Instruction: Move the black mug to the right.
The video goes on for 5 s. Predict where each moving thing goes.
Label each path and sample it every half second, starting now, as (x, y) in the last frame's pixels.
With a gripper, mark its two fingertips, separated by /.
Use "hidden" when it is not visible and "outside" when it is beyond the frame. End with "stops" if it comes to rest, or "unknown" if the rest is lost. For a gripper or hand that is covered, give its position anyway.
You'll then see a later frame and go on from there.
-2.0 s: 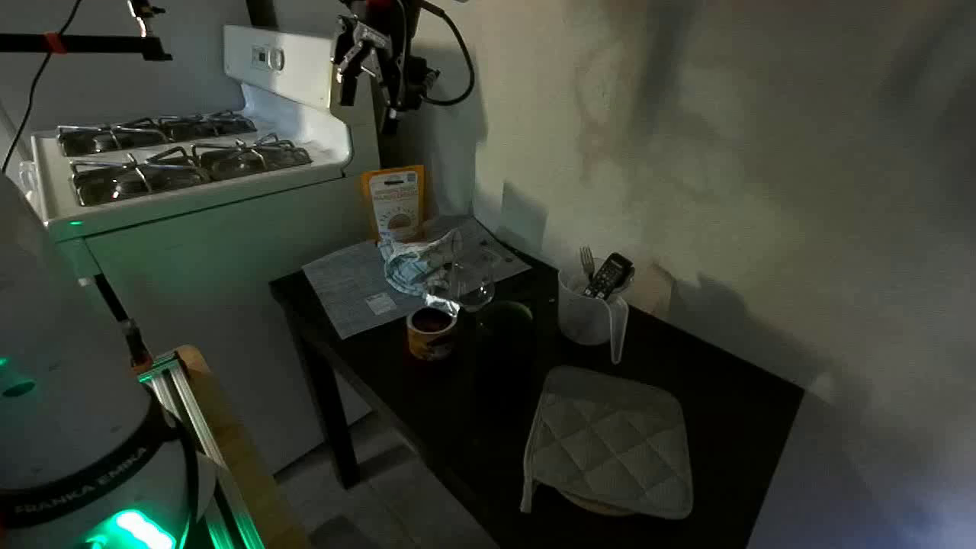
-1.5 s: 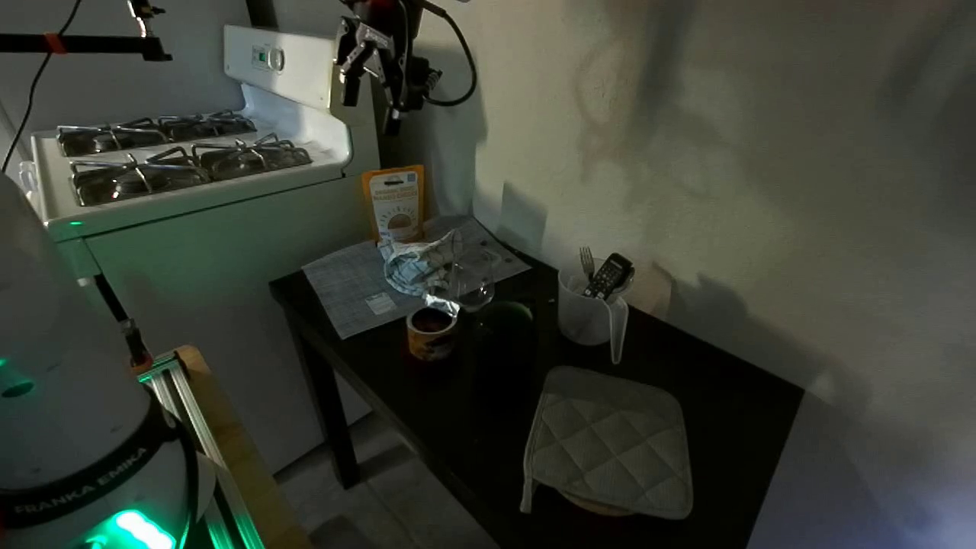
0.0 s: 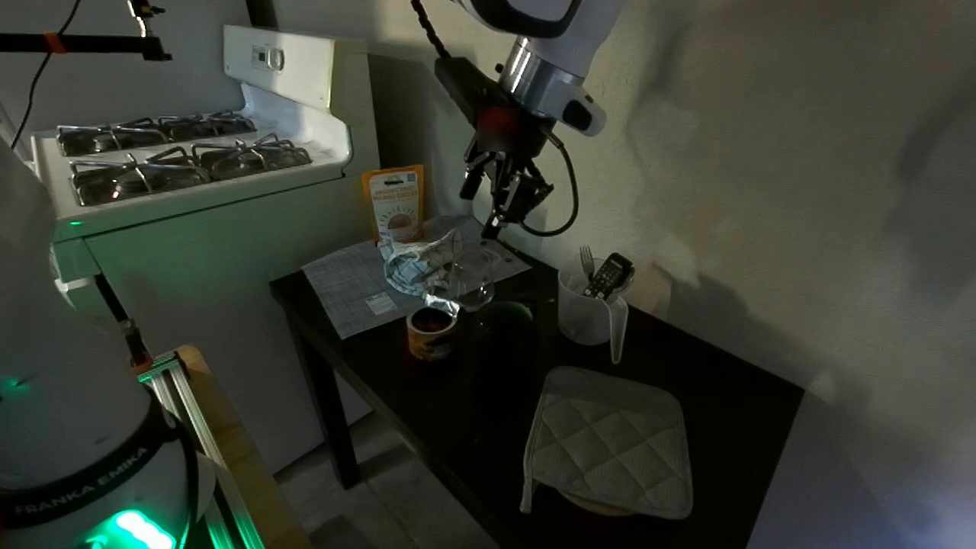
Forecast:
black mug: (505, 337) (505, 337) (505, 337) (505, 337) (505, 337) (505, 337) (505, 337) (511, 333) (528, 318) (561, 305) (573, 313)
gripper: (489, 238)/(467, 202) (494, 244)/(473, 207) (524, 284)/(507, 248) (511, 299)/(502, 266) (525, 309)/(518, 280) (515, 325)/(509, 296) (510, 326)/(508, 314) (509, 324)/(508, 321) (528, 308)/(526, 305) (537, 286)/(533, 282) (520, 309)/(514, 305)

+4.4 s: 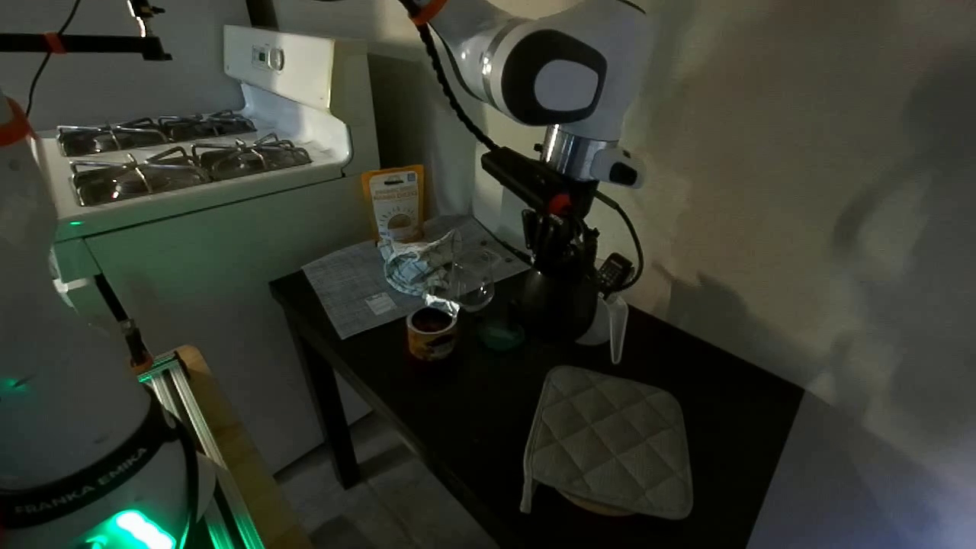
black mug: (558, 303) (570, 312) (582, 320) (611, 323) (687, 308) (709, 307) (723, 325) (724, 325) (713, 328) (706, 332) (703, 334)
gripper: (541, 287)/(538, 283) (521, 305)/(515, 301) (525, 307)/(519, 303) (571, 318)/(564, 314) (658, 298)/(650, 296) (673, 299)/(666, 297) (698, 332)/(690, 330) (706, 337)/(701, 337) (682, 337)/(677, 337) (679, 343)/(674, 343) (673, 347)/(668, 347)

